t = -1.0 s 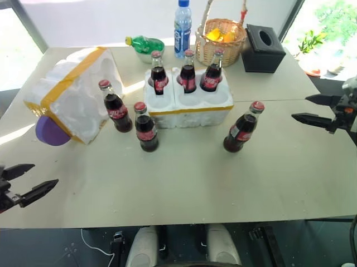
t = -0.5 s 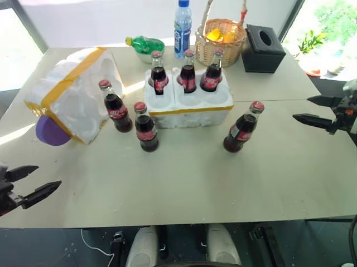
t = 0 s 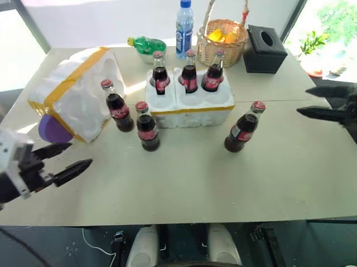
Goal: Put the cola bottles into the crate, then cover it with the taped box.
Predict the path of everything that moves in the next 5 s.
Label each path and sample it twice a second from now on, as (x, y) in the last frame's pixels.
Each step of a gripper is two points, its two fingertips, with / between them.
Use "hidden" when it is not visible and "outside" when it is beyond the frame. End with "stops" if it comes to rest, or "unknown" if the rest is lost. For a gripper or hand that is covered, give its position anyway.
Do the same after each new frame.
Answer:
glass cola bottle: (117, 108) (117, 108) (119, 107) (146, 73) (182, 58) (194, 82) (197, 90) stops
glass cola bottle: (150, 128) (150, 128) (150, 128) (150, 128) (150, 128) (150, 128) (150, 128) (150, 128) (150, 128) (152, 126) (143, 54)
left gripper: (72, 144)/(93, 160) (103, 108)/(123, 121) (114, 102)/(134, 110) (145, 70)/(162, 80) (183, 55)/(199, 65) (197, 76)/(205, 95) (150, 51)/(162, 73) (137, 112)/(141, 138) (153, 118)/(161, 141) (157, 125)/(166, 139) (150, 55)/(163, 66)
right gripper: (305, 91)/(296, 110) (288, 65)/(288, 91) (274, 58)/(276, 85) (286, 53)/(282, 78) (308, 58)/(298, 82) (320, 52)/(305, 73) (301, 56)/(288, 75) (286, 62)/(278, 87) (292, 56)/(282, 80) (290, 61)/(280, 82) (289, 61)/(278, 83)

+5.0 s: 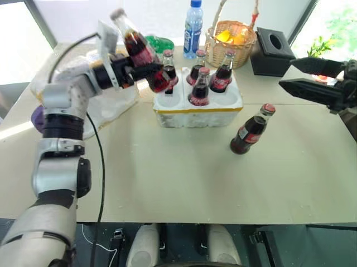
glass cola bottle: (143, 54) (156, 75) (162, 85) (165, 91) stops
glass cola bottle: (248, 130) (248, 130) (248, 130) (248, 130) (253, 113) (266, 54) (225, 83) (224, 86) (223, 90) stops
white foam box with yellow tape and purple handles: (82, 94) (82, 94) (82, 94) (82, 94) (82, 94) (82, 94) (82, 94) (82, 94) (82, 94) (82, 94) (87, 55)
left gripper: (150, 55)/(163, 66) (154, 81)/(165, 95) (150, 92)/(158, 113) (152, 101)/(159, 125) (151, 100)/(160, 124) (148, 98)/(158, 122) (134, 97)/(145, 122) (70, 104)/(84, 126) (6, 110)/(22, 130) (34, 112)/(49, 129) (46, 82)/(57, 93)
right gripper: (289, 61)/(278, 83) (289, 87)/(273, 103) (286, 118)/(266, 127) (271, 137)/(248, 141) (256, 114)/(234, 119) (261, 57)/(243, 66) (230, 84)/(214, 96) (242, 74)/(232, 94) (253, 65)/(250, 92) (259, 69)/(254, 97) (269, 78)/(259, 102)

